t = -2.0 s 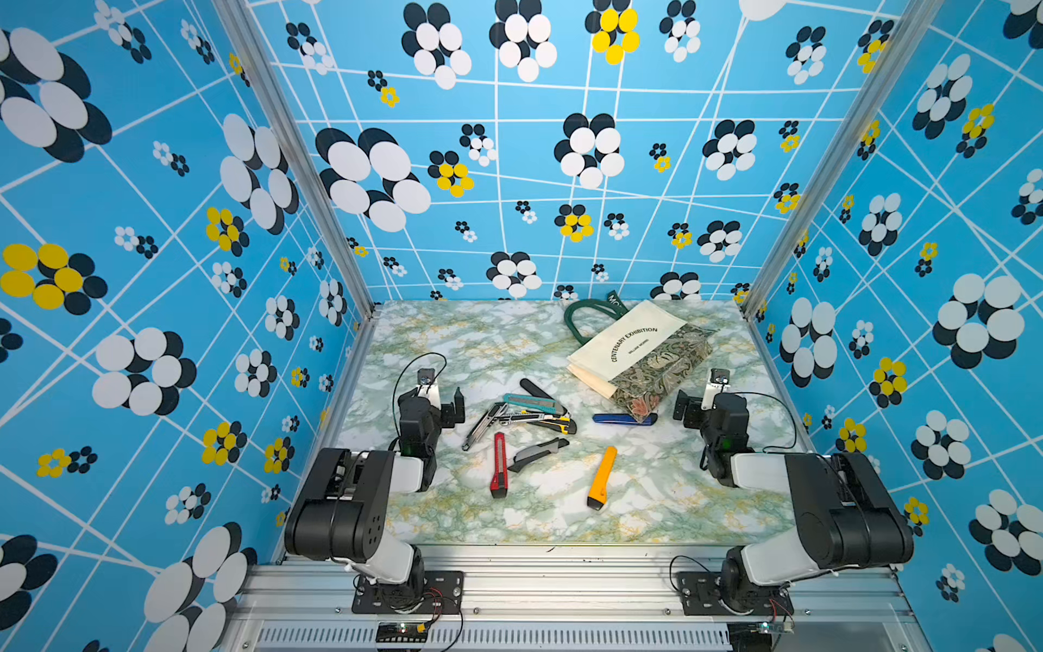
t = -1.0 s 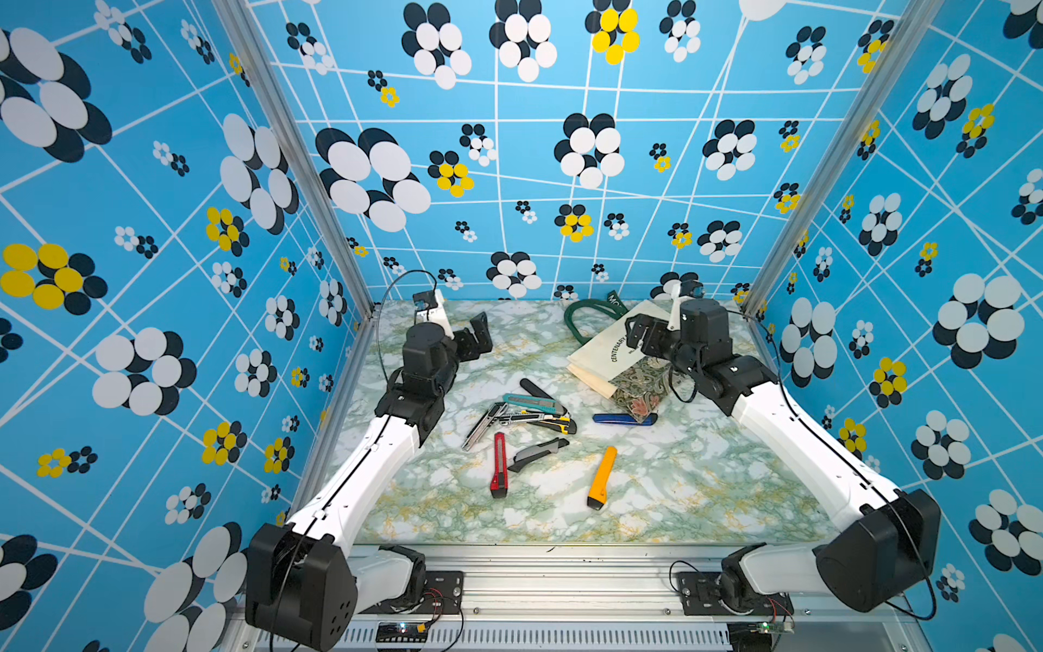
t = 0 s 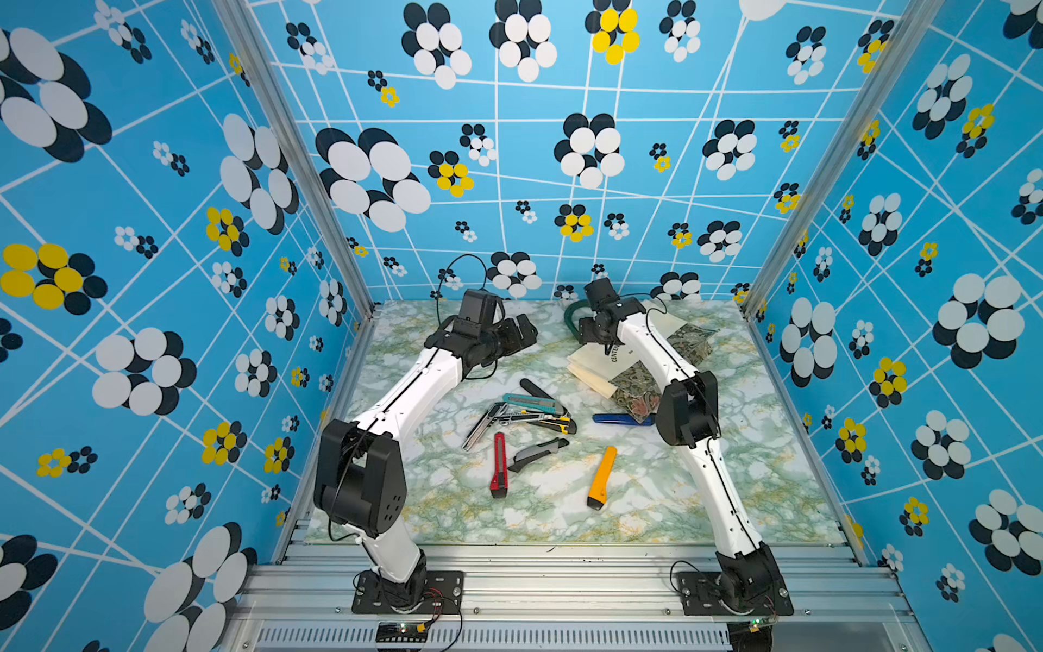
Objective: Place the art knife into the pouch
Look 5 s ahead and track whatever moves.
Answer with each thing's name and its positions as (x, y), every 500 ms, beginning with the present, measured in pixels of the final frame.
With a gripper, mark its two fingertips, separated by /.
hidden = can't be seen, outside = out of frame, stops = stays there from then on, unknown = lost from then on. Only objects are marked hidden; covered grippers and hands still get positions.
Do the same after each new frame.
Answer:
cream tote pouch with green handles: (639, 357) (639, 358) (639, 359) (639, 362) (637, 360) (627, 353) (606, 337) (629, 366) stops
robot's left gripper: (503, 348)/(536, 332) (482, 357)/(518, 340) (470, 372)/(507, 353) (470, 382)/(506, 362) (477, 379)/(513, 359) (524, 348)/(562, 339) (532, 304)/(569, 300) (556, 293)/(586, 283) (588, 351)/(615, 335) (586, 342)/(614, 326) (587, 339)/(618, 330)
robot's right gripper: (585, 336)/(611, 336) (570, 330)/(594, 331) (572, 343)/(585, 344) (578, 344)/(584, 345) (582, 338)/(584, 339) (615, 278)/(617, 278) (644, 275)/(647, 274) (650, 302)/(652, 301) (640, 315)/(643, 315) (642, 327)/(645, 326) (641, 331)/(644, 330)

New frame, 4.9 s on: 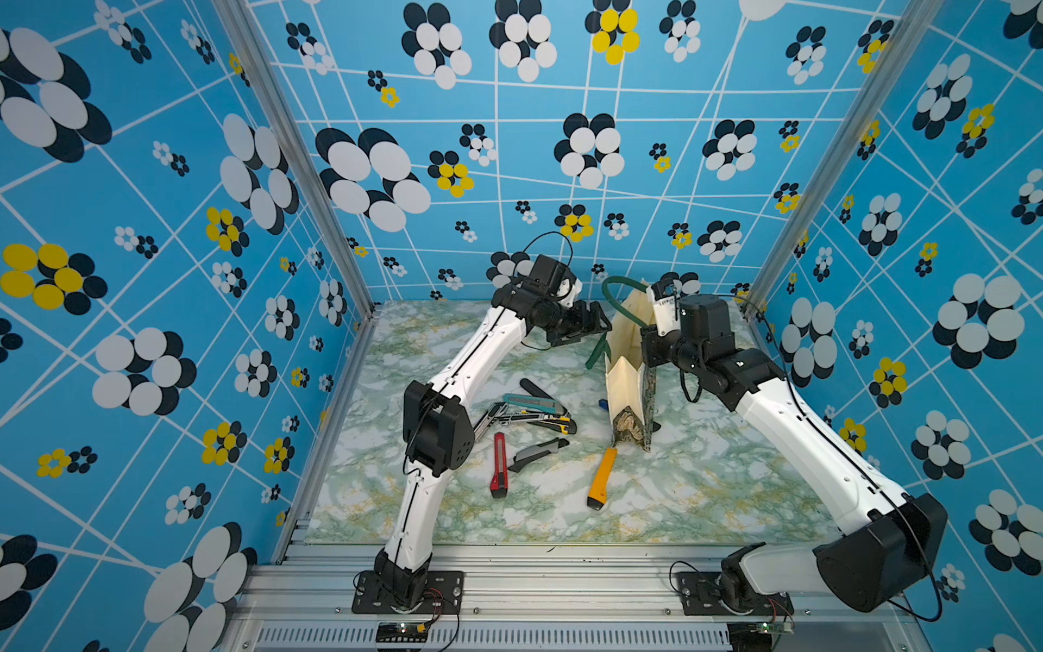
cream tote pouch with green handles: (631, 365) (633, 362) (616, 354) (609, 353) (613, 358) (629, 354) (648, 348) (669, 382) (657, 390) (652, 384) (650, 381)
blue art knife: (629, 414) hidden (608, 406) (601, 402) (600, 401) (597, 402) (594, 402) stops
robot's left gripper: (582, 339)/(612, 328) (599, 355)/(611, 352) (591, 344)/(593, 344) (598, 345)/(600, 346) (606, 351)/(609, 352) (578, 333)/(581, 334) (571, 320)/(574, 321) (611, 367)/(614, 368) (597, 384)/(600, 385) (582, 369)/(619, 381) (489, 361)/(531, 365)
robot's right gripper: (642, 331)/(644, 330) (648, 332)/(651, 332) (716, 354)/(737, 381) (670, 311)/(696, 331) (633, 335)/(656, 348) (669, 335)/(670, 336) (735, 343)/(737, 343) (754, 373)/(755, 373) (726, 380)/(727, 380) (706, 371)/(707, 371) (701, 369)/(702, 369)

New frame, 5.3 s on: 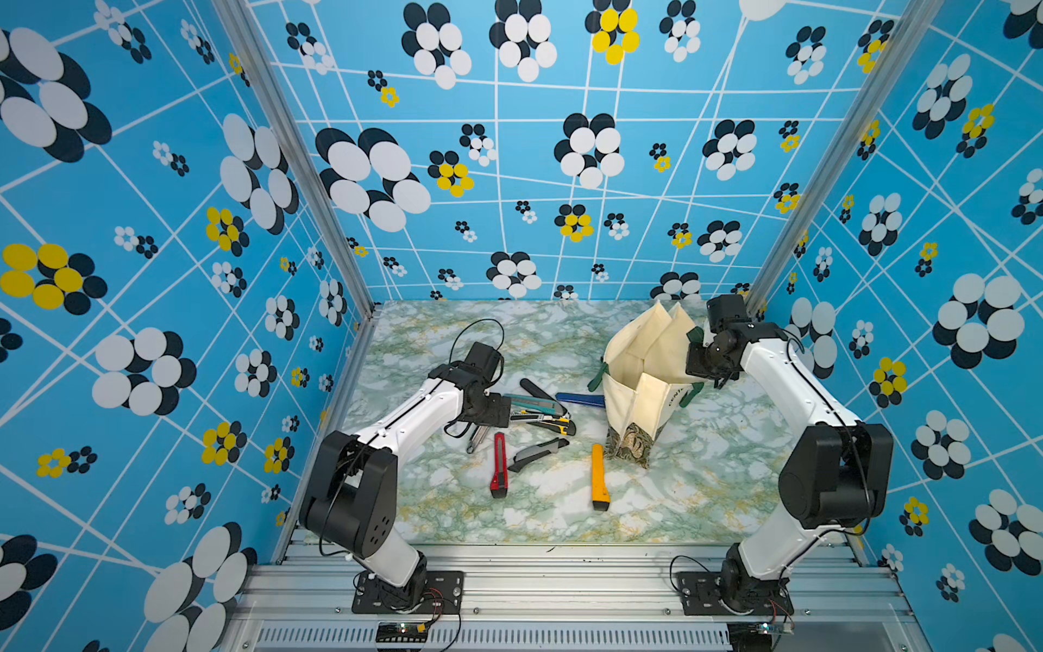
cream tote pouch with green handles: (649, 380) (632, 375) (629, 374) (626, 373) (623, 372) stops
gray metal art knife: (481, 425) (482, 429) (499, 389) (516, 349) (613, 335) hidden hidden hidden hidden hidden hidden
red art knife: (499, 465) (499, 465) (499, 465) (499, 465) (499, 465) (499, 465) (499, 465) (499, 465) (497, 465) (497, 465) (525, 378)
blue art knife: (585, 399) (572, 393) (571, 392) (569, 391) (569, 391) (564, 388) stops
robot's left gripper: (463, 415)/(502, 418) (464, 424)/(498, 425) (474, 416)/(487, 416) (493, 361)/(507, 360) (624, 318)/(639, 320) (551, 316)/(593, 321) (472, 453)/(511, 451) (474, 485)/(511, 483) (487, 467)/(510, 465) (493, 457)/(504, 456) (508, 380)/(520, 379)
robot's right gripper: (697, 370)/(698, 370) (684, 371)/(685, 371) (683, 371)/(685, 371) (675, 364)/(676, 365) (668, 364)/(669, 364) (668, 364)/(669, 364) (664, 356)/(665, 356) stops

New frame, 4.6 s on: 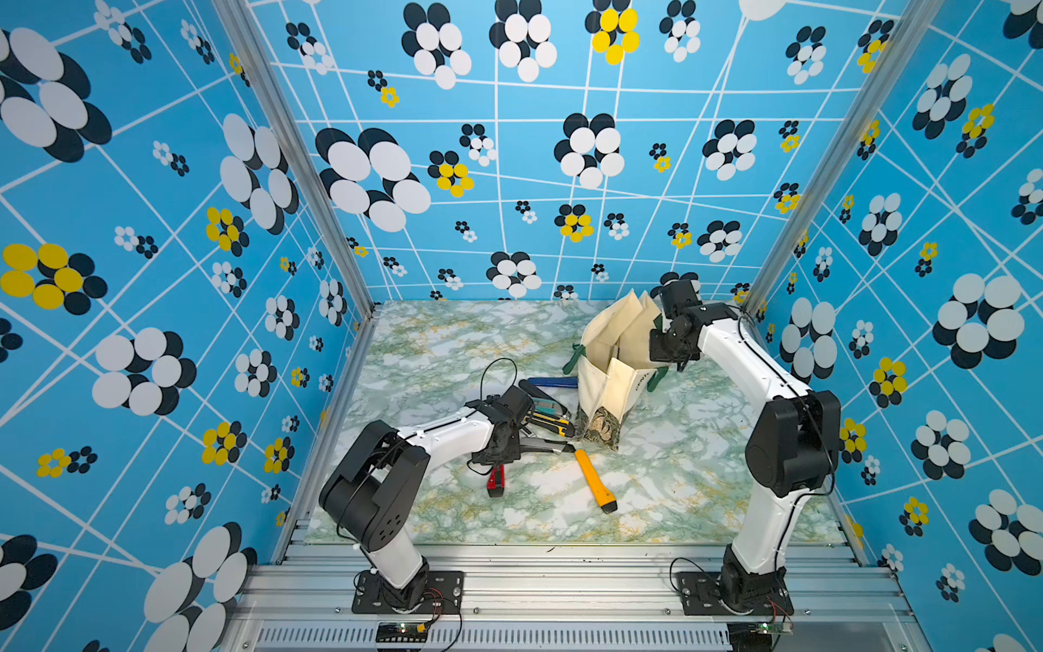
red art knife: (497, 465) (531, 357) (613, 315) (618, 331) hidden hidden hidden hidden hidden hidden hidden
robot's left gripper: (492, 457)/(503, 456) (526, 349)/(538, 347) (618, 307)/(629, 307) (618, 323)/(630, 323) (595, 346)/(623, 350) (565, 311)/(601, 311) (503, 368)/(536, 356) (498, 428)/(525, 422) (507, 435)/(533, 428) (496, 432)/(518, 425) (478, 433)/(501, 424)

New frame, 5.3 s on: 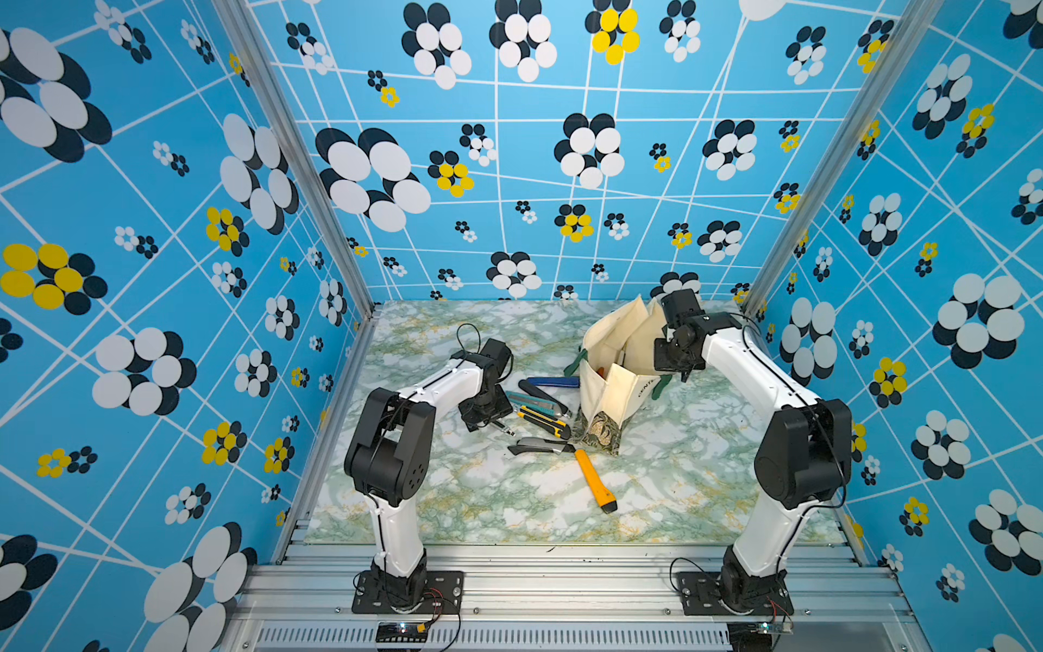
slim silver and black art knife: (500, 424) (499, 421) (508, 381) (603, 312) (619, 346) hidden hidden hidden hidden hidden hidden
robot's left gripper: (478, 428)/(501, 417) (482, 429)/(495, 421) (495, 375)/(504, 371) (608, 310)/(618, 309) (604, 339)/(618, 339) (589, 334)/(628, 337) (499, 364)/(538, 360) (516, 415)/(550, 435) (523, 429)/(550, 456) (526, 430)/(550, 454) (520, 444)/(540, 458)

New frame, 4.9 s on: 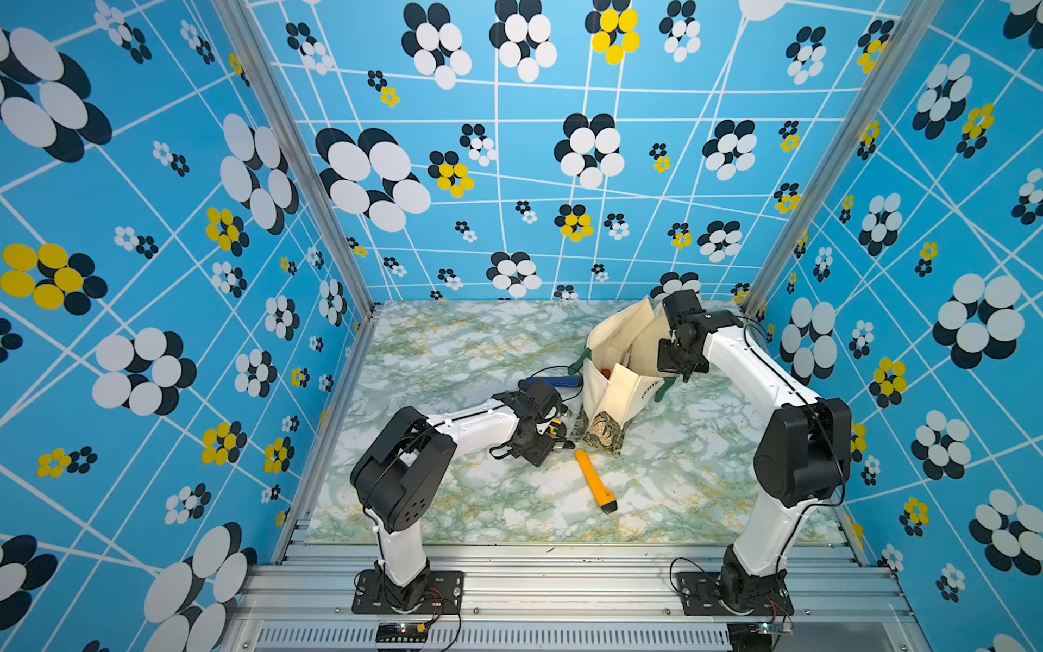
gray art knife with black grip: (541, 447) (544, 449) (549, 453) (554, 440) (577, 360) (621, 310) hidden hidden hidden hidden hidden
robot's left gripper: (521, 441)/(542, 457) (526, 456)/(544, 469) (539, 451)/(557, 465) (541, 450)/(552, 459) (554, 362)/(567, 369) (613, 317)/(626, 321) (603, 325)/(633, 334) (574, 311)/(612, 320) (512, 360)/(543, 360) (512, 382)/(541, 379) (518, 387)/(540, 382)

